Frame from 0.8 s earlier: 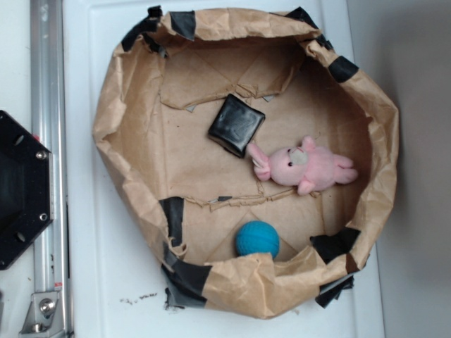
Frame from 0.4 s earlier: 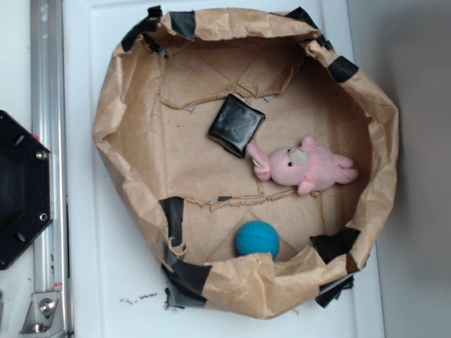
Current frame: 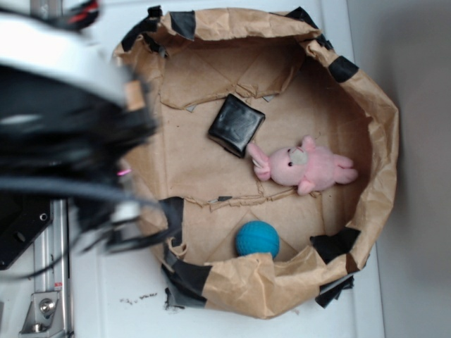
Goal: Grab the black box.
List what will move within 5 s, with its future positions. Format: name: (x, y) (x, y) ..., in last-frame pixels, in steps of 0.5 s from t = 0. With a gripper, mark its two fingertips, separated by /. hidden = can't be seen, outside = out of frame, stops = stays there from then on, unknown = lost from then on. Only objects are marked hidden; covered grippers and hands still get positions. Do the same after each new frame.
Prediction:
black box: (236, 125) (236, 125) (232, 126) (229, 129) (229, 127) (238, 120) hidden hidden hidden (250, 119) (252, 119)
pink plush bunny: (304, 166) (304, 166) (304, 166) (305, 166) (306, 166) (310, 163) (325, 157) (330, 155) (327, 157) (324, 161) (324, 161)
blue ball: (257, 242) (257, 242) (257, 242) (257, 242) (257, 242) (257, 239) (255, 227) (256, 223) (257, 224) (257, 226) (258, 228)
robot gripper: (127, 210)/(134, 99) (196, 175)/(155, 96) (242, 150)/(172, 97) (228, 149)/(153, 100) (213, 156)/(140, 107) (231, 168)/(161, 122) (249, 166)/(192, 125) (255, 164)/(203, 125) (244, 157)/(189, 118) (234, 140)/(167, 102) (246, 137)/(165, 99)

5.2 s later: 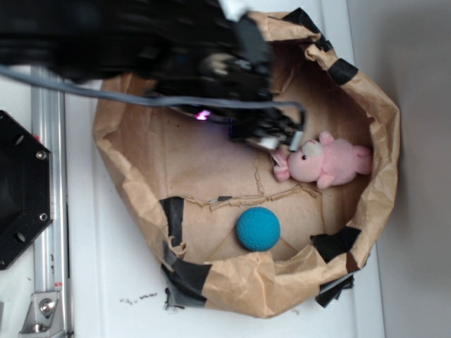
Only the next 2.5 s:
black box: (253, 118) (271, 117) hidden hidden hidden (247, 129)
pink plush bunny: (324, 161) (326, 171) (316, 171) (321, 163) stops
blue ball: (258, 229) (261, 240) (259, 234) (259, 243) stops
robot gripper: (259, 144)/(173, 107) (293, 145)/(221, 115) (275, 152)/(210, 127) (249, 161)/(233, 103) (209, 187)/(215, 88) (206, 177)/(215, 76)

